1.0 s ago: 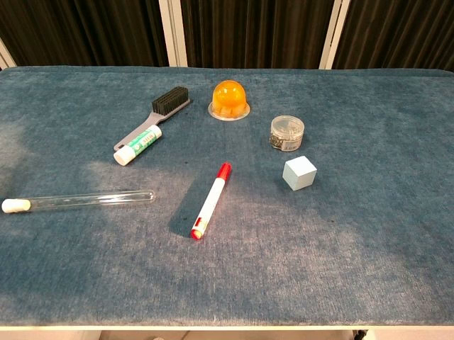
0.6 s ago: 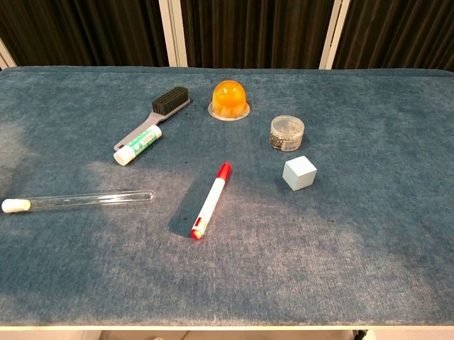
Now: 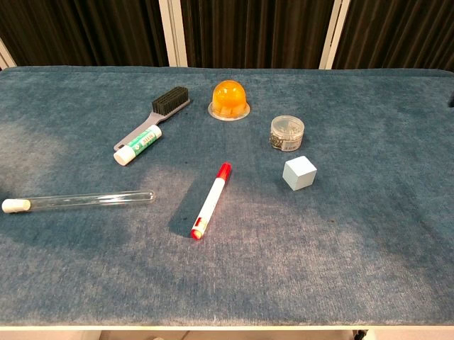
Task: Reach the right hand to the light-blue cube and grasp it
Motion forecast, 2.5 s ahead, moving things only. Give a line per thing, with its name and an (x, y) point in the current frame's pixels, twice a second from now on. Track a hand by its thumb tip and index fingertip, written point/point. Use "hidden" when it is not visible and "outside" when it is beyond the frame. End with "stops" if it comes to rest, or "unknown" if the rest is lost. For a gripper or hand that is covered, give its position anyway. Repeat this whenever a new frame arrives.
light-blue cube: (299, 173) (299, 173) (299, 173) (297, 171) (304, 153) (333, 89)
five-fingered robot hand: outside (377, 162)/(343, 117) (325, 176)/(294, 140) (303, 177)/(285, 150) (306, 162)/(300, 136) (334, 100)/(333, 69)

